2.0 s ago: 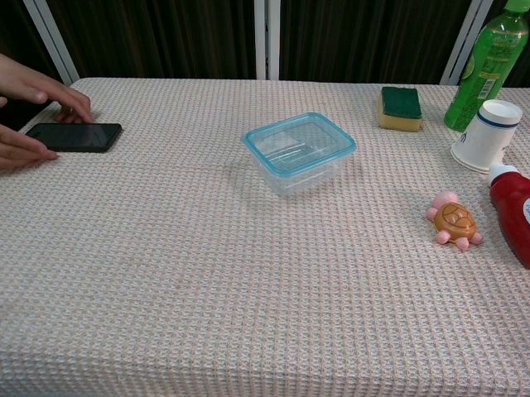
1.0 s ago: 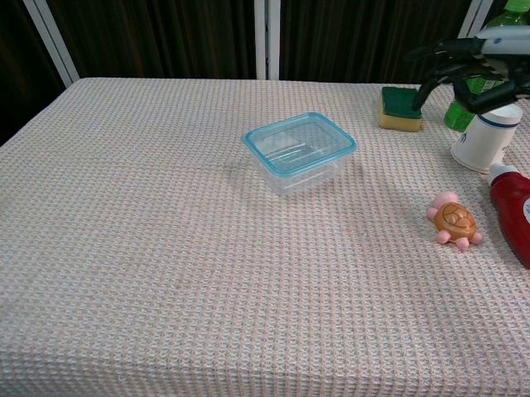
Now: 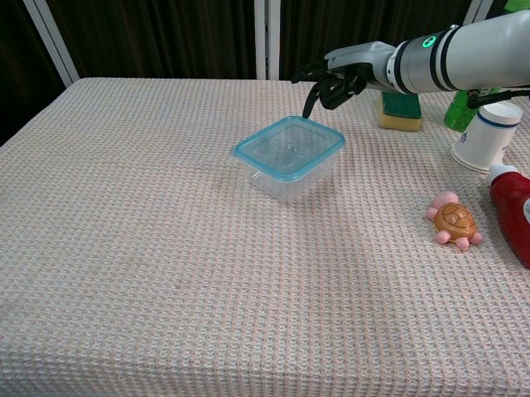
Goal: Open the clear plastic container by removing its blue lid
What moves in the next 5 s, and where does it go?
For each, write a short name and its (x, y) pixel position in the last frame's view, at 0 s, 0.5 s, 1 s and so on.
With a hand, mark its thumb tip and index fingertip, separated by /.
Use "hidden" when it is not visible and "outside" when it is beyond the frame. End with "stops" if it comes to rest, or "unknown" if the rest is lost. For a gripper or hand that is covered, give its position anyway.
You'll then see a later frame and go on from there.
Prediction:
clear plastic container: (288, 160) (278, 165) (278, 165) (288, 166) (316, 168) (312, 170) (289, 184) (265, 201) stops
blue plastic lid: (288, 147) (279, 153) (279, 153) (289, 154) (316, 156) (312, 158) (289, 173) (265, 192) stops
left robot hand: outside outside outside outside outside outside outside outside outside (158, 194)/(225, 96) (218, 221)/(275, 132)
right robot hand: (321, 89)/(305, 117) (254, 94)/(237, 125) (225, 112)/(210, 139) (253, 149)/(245, 171) (331, 147)/(314, 166) (380, 105)/(361, 126) (317, 123)/(302, 147) (311, 141)/(293, 139) (390, 153)/(367, 94) (451, 158)/(426, 89) (463, 174)/(436, 106)

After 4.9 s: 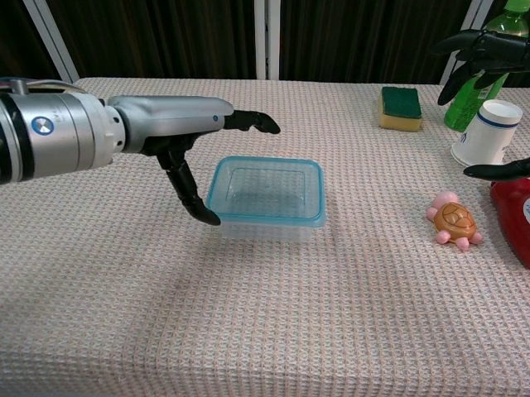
clear plastic container: (266, 200) (265, 197) (264, 194) (266, 194) (268, 193) (267, 193) stops
blue plastic lid: (266, 190) (265, 186) (265, 184) (267, 184) (269, 183) (268, 182) (266, 182) (264, 179) (264, 174) stops
left robot hand: (218, 222)/(277, 131) (219, 219)/(269, 135) (222, 216)/(267, 139) (231, 215)/(276, 142) (235, 214)/(274, 148) (234, 213)/(271, 150) (232, 214)/(269, 150) (232, 213)/(267, 149) (231, 213)/(266, 149) (231, 215)/(265, 151) (232, 216)/(268, 153)
right robot hand: (465, 171)/(440, 103) (452, 187)/(423, 118) (432, 203)/(401, 135) (408, 214)/(376, 148) (348, 219)/(317, 162) (313, 228)/(282, 175) (298, 228)/(272, 177) (293, 219)/(273, 174) (294, 208)/(281, 170) (294, 200)/(284, 164) (294, 201)/(284, 165)

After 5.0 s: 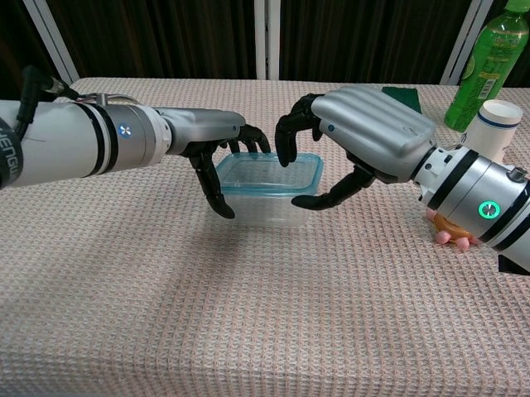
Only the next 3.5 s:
clear plastic container: (264, 190) (264, 193) (256, 185) (246, 180) (237, 180) stops
blue plastic lid: (266, 173) (264, 160) (257, 149) (253, 135) (274, 110) (320, 97) (338, 139) (340, 160)
left robot hand: (232, 216)/(268, 153) (232, 218)/(270, 154) (222, 208)/(263, 134) (205, 196)/(245, 117) (168, 174)/(203, 93) (102, 139)/(124, 51) outside outside
right robot hand: (294, 201)/(284, 165) (291, 162)/(282, 155) (284, 156)/(280, 146) (282, 143)/(282, 133) (305, 114)/(307, 104) (345, 94)/(349, 85) (367, 133)/(357, 93) outside

